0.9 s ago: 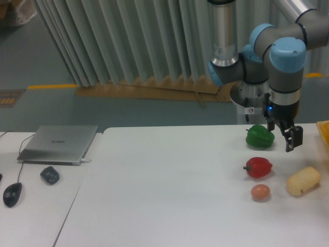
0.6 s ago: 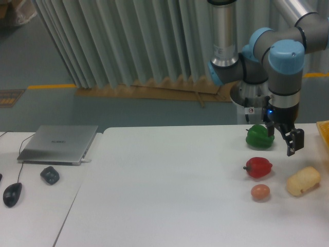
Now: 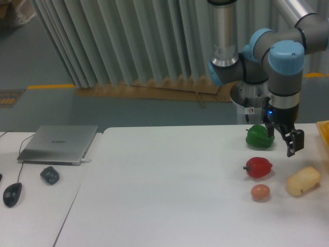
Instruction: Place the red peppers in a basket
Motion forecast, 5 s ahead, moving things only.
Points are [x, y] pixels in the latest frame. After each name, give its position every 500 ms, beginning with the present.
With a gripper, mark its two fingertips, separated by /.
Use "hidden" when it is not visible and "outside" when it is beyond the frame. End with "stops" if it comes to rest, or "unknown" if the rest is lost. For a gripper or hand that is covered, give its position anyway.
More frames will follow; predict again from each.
gripper: [290, 155]/[271, 137] [290, 155]/[271, 137] [288, 163]/[269, 145] [295, 165]/[275, 148] [298, 171]/[277, 154] [291, 176]/[271, 159] [273, 171]/[254, 153] [261, 172]/[244, 154] [262, 171]/[245, 153] [265, 172]/[248, 154] [262, 170]/[252, 159]

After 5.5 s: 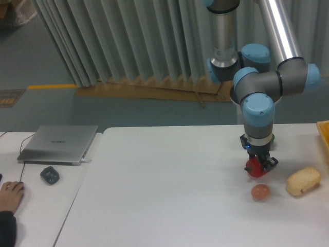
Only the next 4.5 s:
red bell pepper: [258, 167] [264, 161] [295, 150] [320, 147] hidden hidden hidden hidden hidden hidden
gripper: [261, 168]/[255, 162] [268, 161]/[260, 155] [296, 150]/[287, 145] [326, 147]/[318, 141] outside outside outside outside outside outside/[314, 157]

